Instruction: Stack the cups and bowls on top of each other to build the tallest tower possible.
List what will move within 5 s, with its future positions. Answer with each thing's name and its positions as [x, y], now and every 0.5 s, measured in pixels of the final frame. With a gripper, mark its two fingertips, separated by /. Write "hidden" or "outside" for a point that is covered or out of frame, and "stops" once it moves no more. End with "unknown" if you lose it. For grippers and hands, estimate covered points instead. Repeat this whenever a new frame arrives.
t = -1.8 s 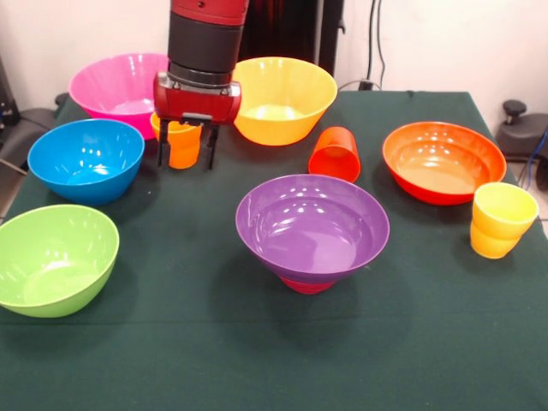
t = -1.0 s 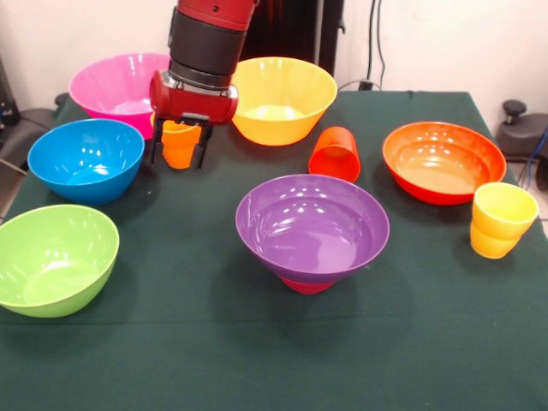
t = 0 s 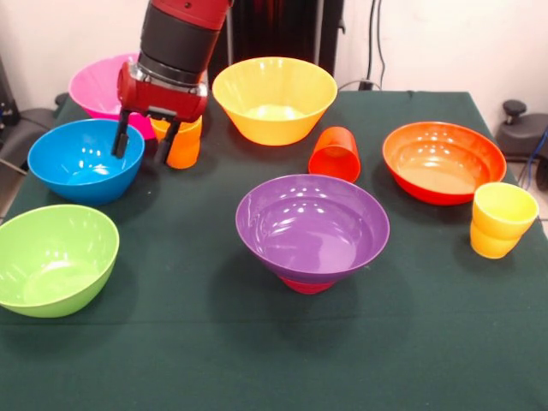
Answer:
blue bowl: [86, 160] [86, 160] [83, 157] [81, 158] [76, 162] stops
gripper: [155, 167]/[124, 162] [164, 175]/[135, 172] [172, 178]/[144, 175] [172, 176]/[144, 173] [169, 171]/[141, 168] [164, 167]/[136, 164] [162, 165]/[135, 162] [163, 161]/[136, 157] [158, 158]/[132, 154] [147, 157]/[119, 151] [145, 158]/[117, 152]

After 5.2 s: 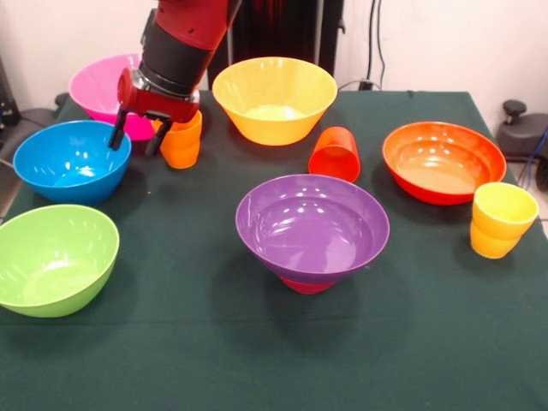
gripper: [146, 160]/[119, 155] [146, 162]/[120, 158] [150, 163]/[124, 159] [154, 163]/[128, 160] [152, 166]/[126, 162] [151, 166]/[125, 162] [149, 167]/[123, 164] [144, 169]/[118, 165] [135, 166]/[120, 164] [126, 165]/[126, 165] [125, 164]/[125, 164]

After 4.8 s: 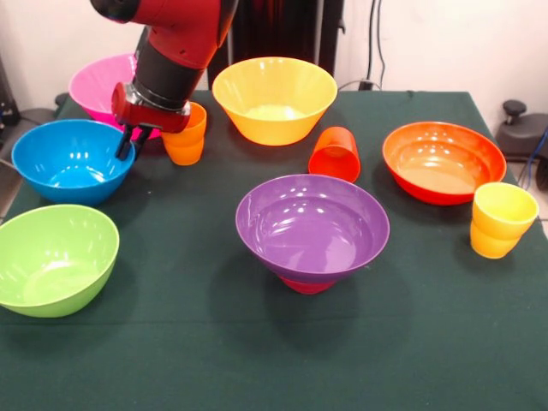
blue bowl: [74, 161] [60, 146] [47, 97] [57, 70] [96, 71] [144, 76] [184, 74] [228, 75] [271, 77] [286, 74] [270, 68]
gripper: [126, 165]/[126, 165] [115, 149]/[115, 149] [103, 96]/[103, 96] [116, 71]/[116, 71] [162, 67]/[162, 67] [209, 68]/[209, 68] [249, 61]/[249, 61] [293, 62]/[293, 62] [335, 61]/[335, 61] [343, 55]/[343, 55] [333, 53]/[333, 53]

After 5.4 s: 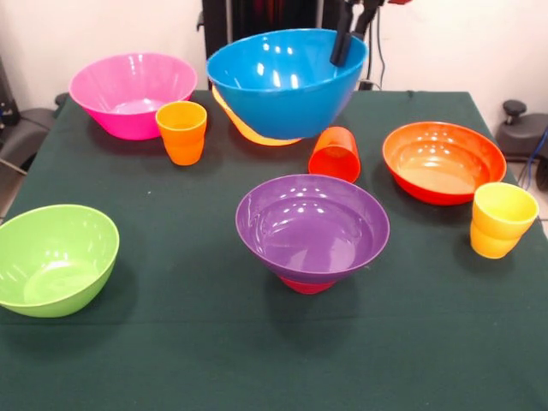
blue bowl: [287, 81] [309, 99] [316, 115] [322, 139] [316, 153] [304, 156] [299, 157] [302, 157] [300, 158] [312, 169] [316, 173]
gripper: [348, 68]/[348, 68] [364, 84]/[364, 84] [363, 99]/[363, 99] [363, 123]/[363, 123] [354, 137]/[354, 137] [339, 141]/[339, 141] [335, 145]/[335, 145] [337, 145]/[337, 145] [334, 145]/[334, 145] [350, 159]/[350, 159] [353, 160]/[353, 160]

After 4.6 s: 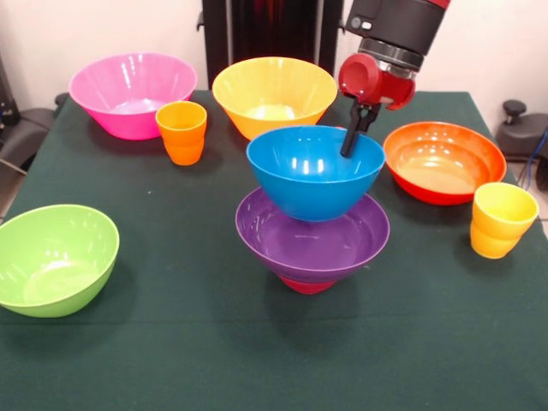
blue bowl: [315, 171] [316, 173] [318, 177] [319, 191] [321, 201] [320, 203] [319, 204] [320, 205] [317, 206] [314, 210] [314, 213]
gripper: [352, 159]/[352, 159] [353, 160]/[353, 160] [355, 165]/[355, 165] [355, 180]/[355, 180] [354, 188]/[354, 188] [350, 193]/[350, 193] [352, 192]/[352, 192] [353, 193]/[353, 193] [351, 193]/[351, 193] [343, 198]/[343, 198] [344, 201]/[344, 201]

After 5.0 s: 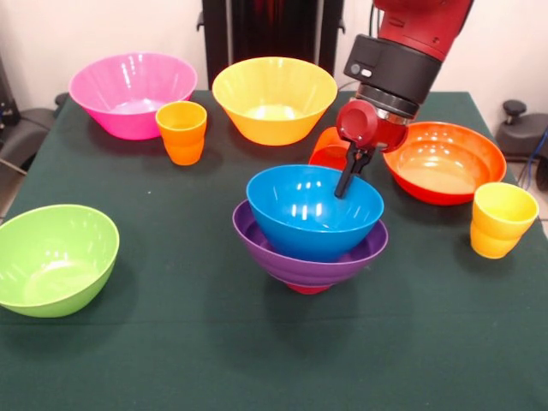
blue bowl: [314, 213] [317, 214] [315, 217] [314, 219] [314, 219] [315, 218] [315, 218] [315, 218] [314, 219] [311, 222] [309, 225]
purple bowl: [310, 235] [310, 236] [310, 237] [309, 237] [310, 237] [311, 235] [310, 235] [311, 235] [309, 237] [307, 244] [306, 248]
gripper: [344, 201]/[344, 201] [347, 202]/[347, 202] [353, 202]/[339, 201] [347, 201]/[347, 201] [347, 201]/[347, 201] [348, 201]/[346, 201] [354, 202]/[339, 201] [354, 202]/[339, 201] [354, 196]/[338, 194] [367, 184]/[349, 180] [366, 179]/[347, 174]

